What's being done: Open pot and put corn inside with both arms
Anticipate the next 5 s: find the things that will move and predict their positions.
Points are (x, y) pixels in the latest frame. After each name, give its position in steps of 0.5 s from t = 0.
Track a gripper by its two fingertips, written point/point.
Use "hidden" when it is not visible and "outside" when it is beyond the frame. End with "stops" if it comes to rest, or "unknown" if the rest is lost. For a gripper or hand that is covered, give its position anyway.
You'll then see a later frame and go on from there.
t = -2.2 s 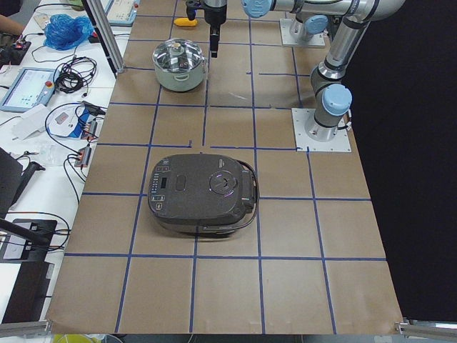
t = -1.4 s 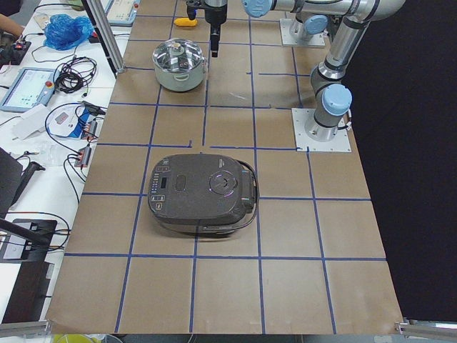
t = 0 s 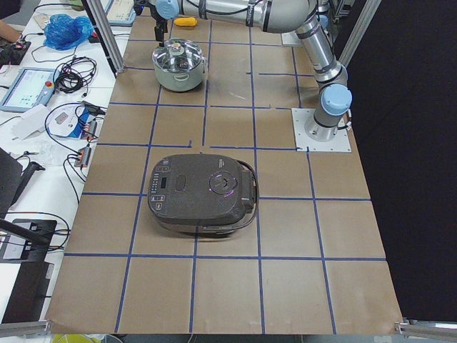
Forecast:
glass pot lid: (178, 54) (178, 54) (178, 54) (178, 54) (178, 54) (178, 53) (178, 50) (175, 73) (171, 100) (169, 121) (172, 125)
robot's left gripper: (162, 47)/(166, 34) (164, 53)/(167, 40) (165, 54)/(168, 42) (170, 56)/(173, 44) (173, 54)/(176, 42) (175, 54)/(176, 47) (175, 48)/(177, 41) (168, 54)/(170, 46) (163, 96)/(164, 87) (168, 122)/(168, 114) (170, 124)/(170, 115)

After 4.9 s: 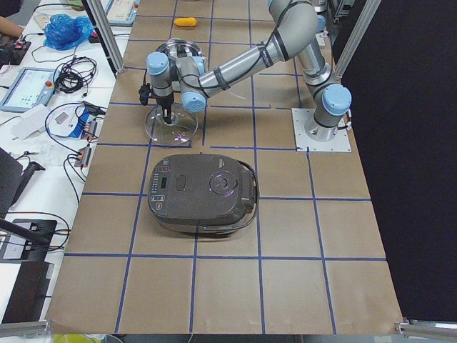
yellow corn cob: (186, 22) hidden hidden (186, 22) (186, 22) (181, 21) (173, 18) (165, 16) (171, 34) (176, 53) (180, 64)
robot's left gripper: (170, 123)/(170, 115) (171, 123)/(171, 107) (183, 93)/(185, 78) (204, 65)/(206, 51) (208, 58)/(209, 43) (209, 60)/(211, 45) stops
robot's right gripper: outside (194, 4)/outside (188, 13)/(189, 5) (187, 20)/(189, 13) (188, 23)/(189, 17) (189, 25)/(190, 21) (180, 12)/(180, 9) (171, 21)/(171, 17) (173, 50)/(173, 45) (183, 63)/(182, 58) (187, 68)/(186, 62)

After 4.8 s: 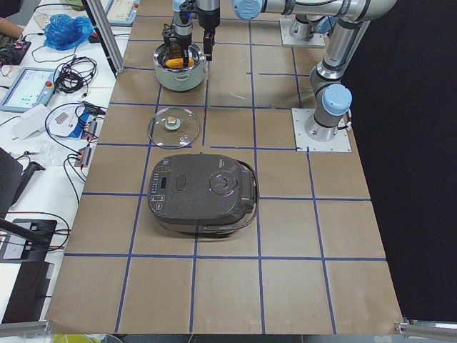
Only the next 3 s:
robot's right gripper: (186, 67)/(185, 62) (185, 63)/(184, 55) (188, 20)/(187, 8) outside outside outside outside

